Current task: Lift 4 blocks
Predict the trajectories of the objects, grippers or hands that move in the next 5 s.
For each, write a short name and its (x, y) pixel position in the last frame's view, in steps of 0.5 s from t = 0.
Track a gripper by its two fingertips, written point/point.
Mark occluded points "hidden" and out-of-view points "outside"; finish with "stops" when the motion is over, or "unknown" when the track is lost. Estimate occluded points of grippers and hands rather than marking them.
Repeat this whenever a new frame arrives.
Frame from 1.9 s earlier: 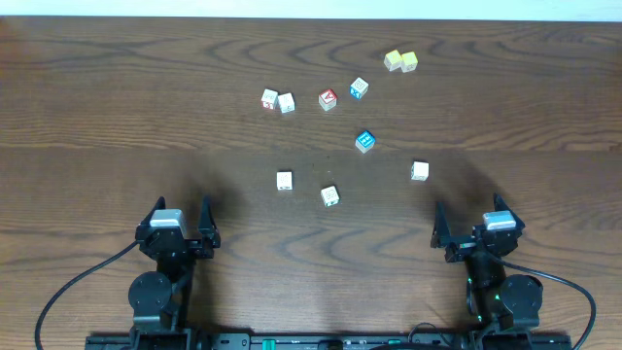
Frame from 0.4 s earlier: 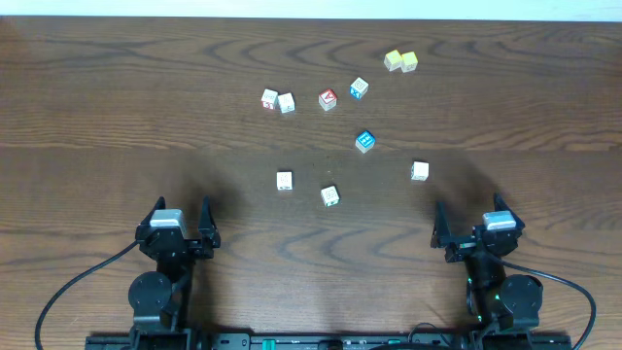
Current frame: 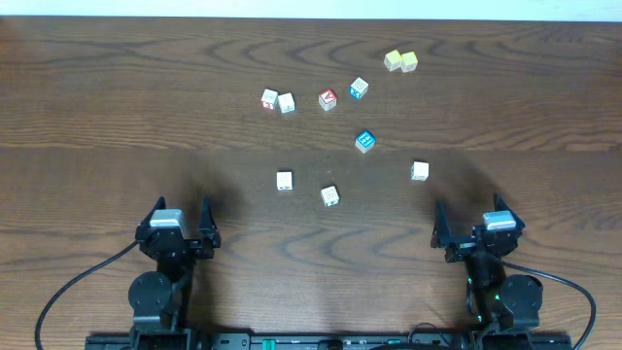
robot's left gripper: (166, 199)/(206, 198) (212, 202)/(239, 206) (210, 189)/(236, 208) (210, 185)/(245, 186) (229, 210)/(269, 205) (232, 194)/(277, 187) (157, 205)/(196, 177) (153, 212)/(190, 182) stops
robot's right gripper: (438, 203)/(491, 196) (438, 203)/(491, 196) (438, 203)/(491, 196) (438, 203)/(491, 196) (438, 203)/(491, 196) (438, 203)/(491, 196) (438, 203)/(491, 196) (419, 234)/(466, 193) (438, 212)/(493, 177) (387, 170)/(414, 150) (325, 186)/(374, 172)

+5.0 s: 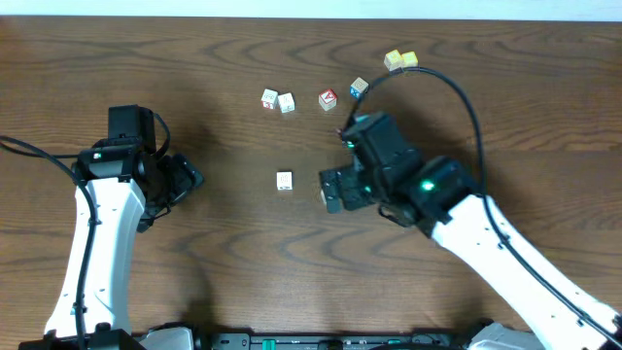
white block with green markings: (329, 196) hidden hidden hidden hidden hidden hidden hidden (350, 192) hidden (350, 192)
robot's right gripper: (325, 186)/(374, 172) (315, 194)/(353, 183) (319, 197)/(345, 189) (321, 198)/(340, 192) (327, 195)/(338, 193) (343, 191)/(354, 192) (343, 192)/(354, 192) (336, 195)/(361, 194) (308, 159)/(344, 157) (326, 170)/(373, 169) (409, 148)/(455, 163)

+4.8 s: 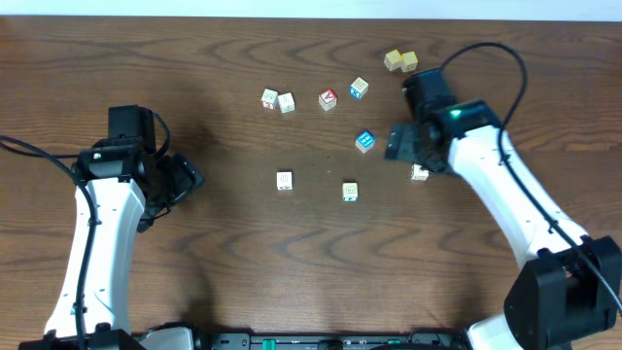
robot's left gripper: (153, 212)/(190, 182) (182, 204)/(215, 173) (250, 182)/(291, 170) (265, 178)/(297, 176) (272, 180)/(293, 180) (281, 182)/(291, 181) (316, 196)/(327, 196) (320, 190)/(331, 192) (323, 190)/(335, 190) (327, 192)/(339, 193) (327, 190)/(342, 191)
robot's right gripper: (395, 152)/(442, 164) (409, 148)/(455, 163) stops

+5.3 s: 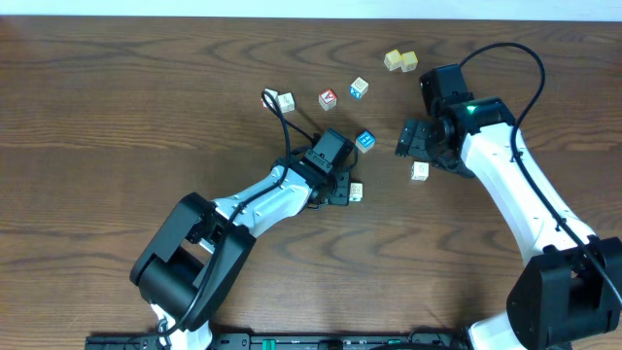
robot's left gripper: (325, 189)/(345, 191) (312, 179)/(341, 179) (222, 184)/(258, 169) (210, 194)/(246, 177) stops
robot's right gripper: (409, 148)/(455, 163) (409, 148)/(455, 164) (408, 147)/(454, 163) (388, 158)/(431, 175) (378, 183)/(384, 185) (379, 188)/(379, 188) (365, 189)/(365, 189) stops

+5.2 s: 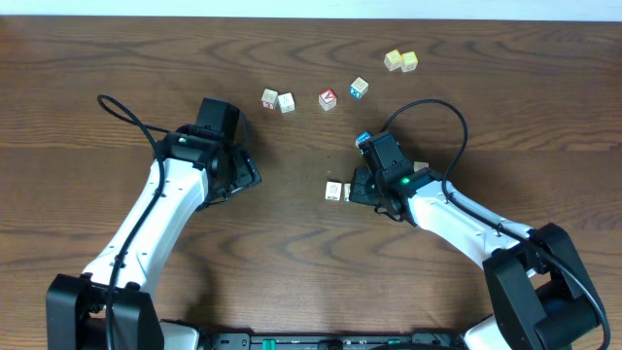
robot's right gripper: (361, 187)/(361, 187) (357, 189)/(357, 189) (355, 190)/(355, 190) (363, 155)/(383, 158) (350, 135)/(392, 134) (345, 141)/(384, 125) (342, 153)/(371, 137) (349, 149)/(366, 140) (362, 151)/(372, 146) (383, 178)/(394, 176) (366, 190)/(380, 191)

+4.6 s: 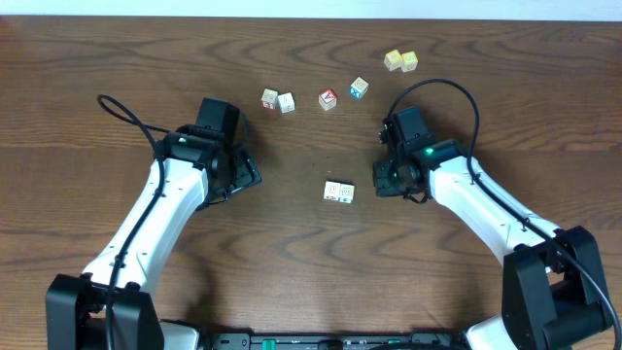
blue-topped letter block: hidden hidden hidden (378, 192) (378, 192) (378, 192) (373, 192) (367, 193) (365, 194) stops
robot's right gripper: (380, 183)/(391, 182) (362, 193)/(377, 194) (367, 197)/(375, 197) (370, 190)/(390, 192) (386, 180)/(393, 180) (392, 183)/(392, 183) (388, 183)/(388, 183) (375, 186)/(375, 186) (372, 187)/(372, 187) stops

